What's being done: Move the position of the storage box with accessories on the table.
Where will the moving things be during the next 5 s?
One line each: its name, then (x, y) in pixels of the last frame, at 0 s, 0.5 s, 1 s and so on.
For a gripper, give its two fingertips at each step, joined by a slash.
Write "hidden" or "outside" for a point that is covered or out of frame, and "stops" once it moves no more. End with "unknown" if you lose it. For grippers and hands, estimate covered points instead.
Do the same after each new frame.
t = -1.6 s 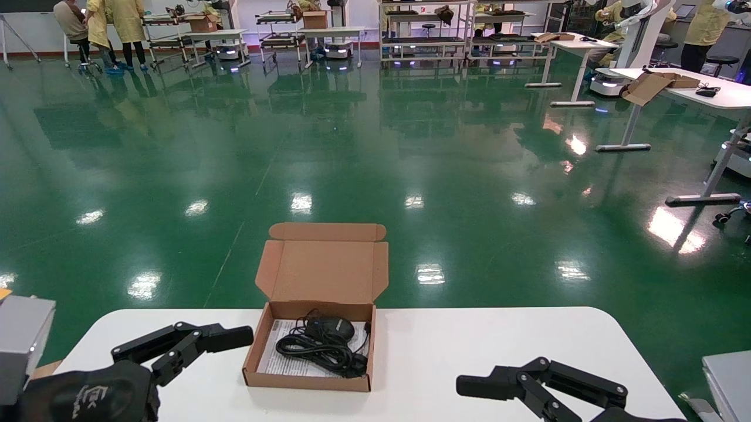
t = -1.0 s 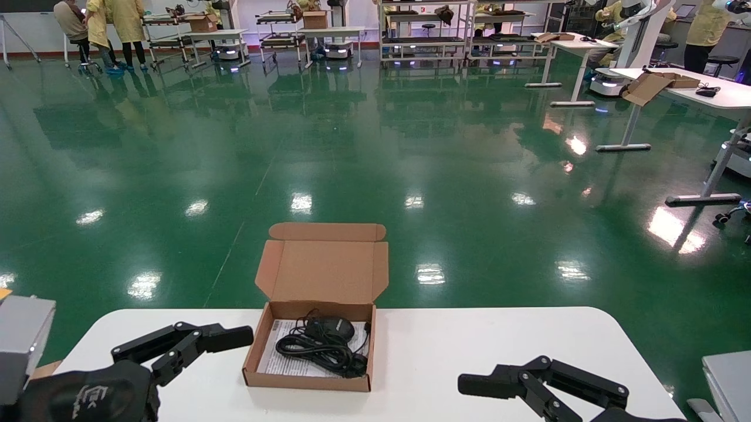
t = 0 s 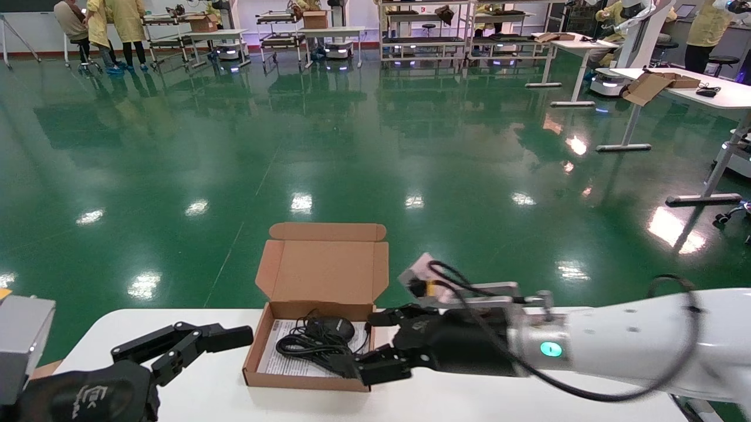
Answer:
open cardboard box with accessories: (317, 312) (317, 312) (317, 312) (317, 312) (317, 312) (317, 312) (317, 312) (316, 312) (313, 315) (310, 318) (333, 288)
robot's right gripper: (342, 364)/(371, 329) (335, 342)/(368, 317) (364, 318)/(399, 308) (365, 330)/(401, 323) (364, 348)/(401, 345) (362, 356)/(400, 356) (361, 360)/(397, 360) (361, 362)/(391, 363) (367, 368)/(382, 369) (375, 368)/(379, 369) (376, 341)/(378, 341)

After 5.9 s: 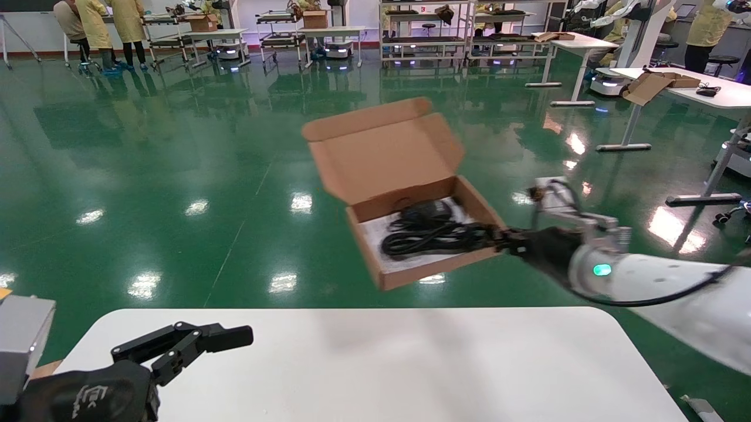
open cardboard box with accessories: (405, 196) (532, 213) (582, 306) (585, 312) (588, 319) (579, 313) stops
robot's right gripper: (480, 242)/(482, 242) (596, 260)/(598, 259) (654, 333)/(657, 333) (662, 368)/(664, 368) (671, 372)/(673, 372) (662, 364)/(665, 364) (660, 360)/(665, 360) (644, 339)/(664, 339) (601, 288)/(636, 289) (568, 252)/(603, 256) (549, 247)/(583, 247)

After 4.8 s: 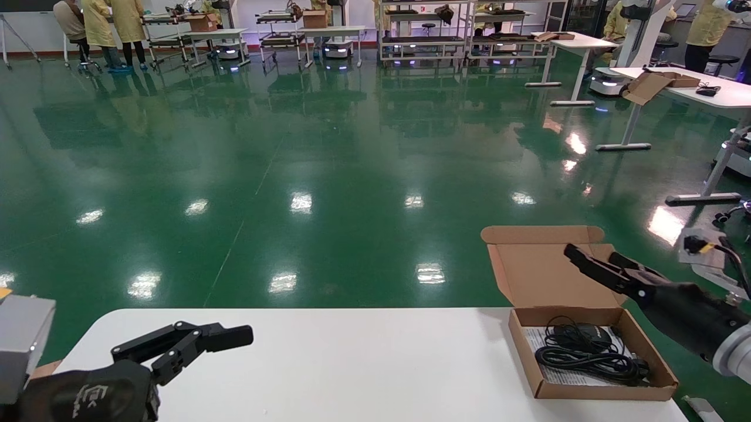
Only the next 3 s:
robot's right gripper: (561, 250)/(596, 253) (528, 245)/(558, 239) (496, 269)/(522, 245) (473, 358)/(489, 297) outside/(472, 414) outside outside

